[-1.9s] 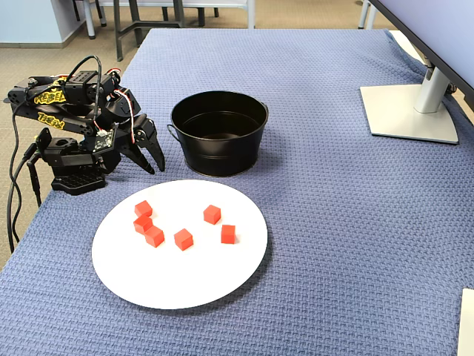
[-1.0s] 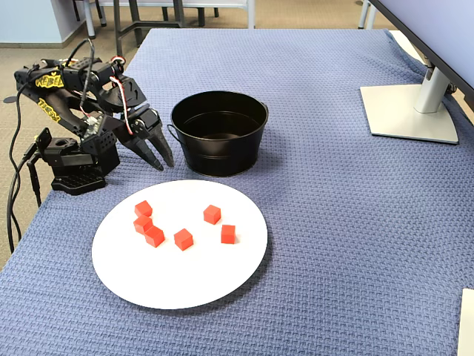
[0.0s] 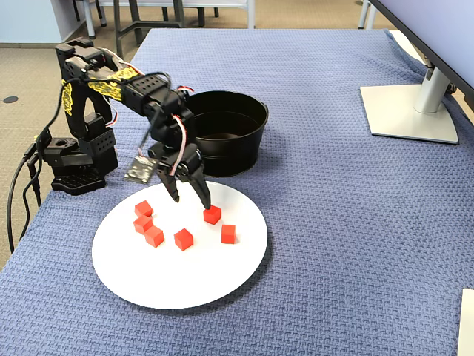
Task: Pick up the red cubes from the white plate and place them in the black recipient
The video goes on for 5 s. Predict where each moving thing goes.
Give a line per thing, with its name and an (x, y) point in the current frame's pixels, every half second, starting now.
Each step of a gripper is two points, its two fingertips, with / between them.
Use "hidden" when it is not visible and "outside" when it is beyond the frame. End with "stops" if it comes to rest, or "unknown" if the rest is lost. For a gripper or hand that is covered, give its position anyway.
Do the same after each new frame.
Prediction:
red cube: (212, 214) (212, 214) (212, 214) (207, 213) (208, 155) (225, 110) (227, 133) stops
gripper: (181, 205)/(200, 211) (201, 208)/(217, 213) (206, 212)/(221, 217) (207, 212)/(209, 213) (208, 150)/(211, 150) (221, 100)/(233, 93) (206, 164)/(227, 161) (199, 218)/(223, 217) (213, 236)/(233, 234) (221, 240)/(235, 239) (221, 239)/(223, 239)

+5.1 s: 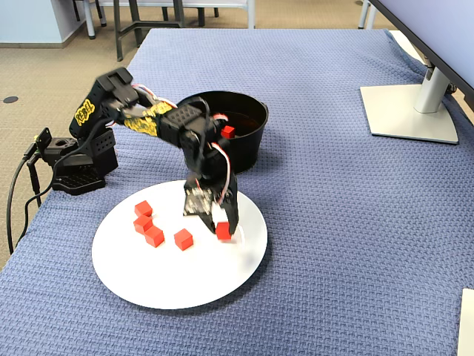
red cube: (223, 231) (214, 138) (216, 114) (220, 136) stops
red cube: (184, 239) (184, 239) (184, 239) (184, 239) (184, 239) (184, 239) (183, 239) (184, 232) (193, 194) (202, 156) (208, 134)
gripper: (221, 236)/(224, 236) (208, 141)/(210, 140) (212, 105)/(226, 94) (191, 183)/(214, 175) (171, 233)/(189, 225) (174, 242)/(191, 234) (177, 253)/(192, 245) (177, 253)/(180, 252) (191, 195)/(194, 194) (203, 111)/(206, 109) (194, 162)/(216, 149)

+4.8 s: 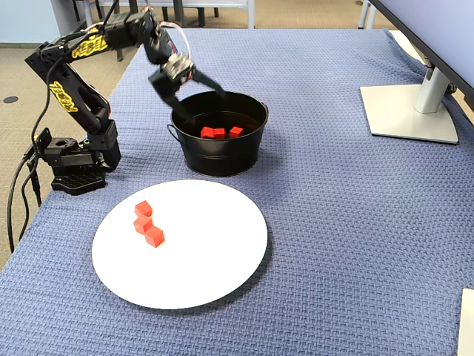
red cube: (154, 236) (154, 236) (155, 236) (156, 236) (152, 239) (175, 196) (189, 164) (199, 138) hidden hidden hidden
gripper: (200, 124)/(223, 108) (163, 210)/(187, 199) (152, 236)/(176, 222) (151, 245)/(171, 233) (149, 249)/(155, 245) (168, 222)/(171, 220) (207, 128)/(210, 126) (194, 119)/(216, 103) (159, 197)/(185, 186) (134, 240)/(156, 228) (134, 241)/(154, 230)

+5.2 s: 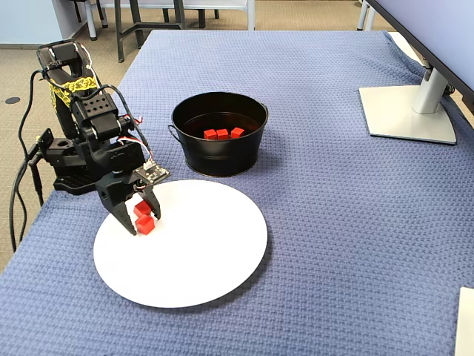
red cube: (145, 224) (156, 217) (196, 137) (202, 136) (211, 140) stops
red cube: (142, 210) (142, 210) (142, 210) (142, 210) (142, 210) (142, 210) (142, 210) (142, 210) (147, 209) (176, 169) (205, 129)
gripper: (138, 239)/(153, 229) (154, 226)/(157, 225) (197, 146)/(199, 145) (196, 111)/(213, 96) (168, 170)/(194, 158) (137, 231)/(160, 220) (141, 230)/(161, 219) (145, 222)/(162, 213) (144, 219)/(152, 214) (156, 209)/(159, 208) (204, 139)/(206, 138)

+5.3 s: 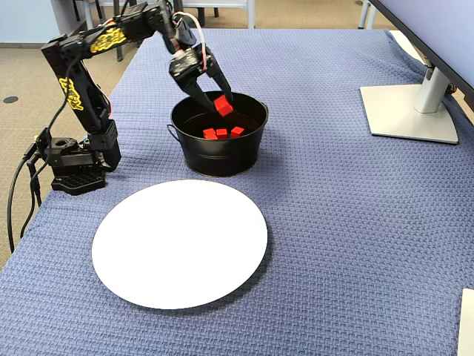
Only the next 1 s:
red cube: (223, 105) (227, 120) (231, 134)
gripper: (223, 111)/(225, 110) (208, 132)/(224, 123) (171, 164)/(177, 162)

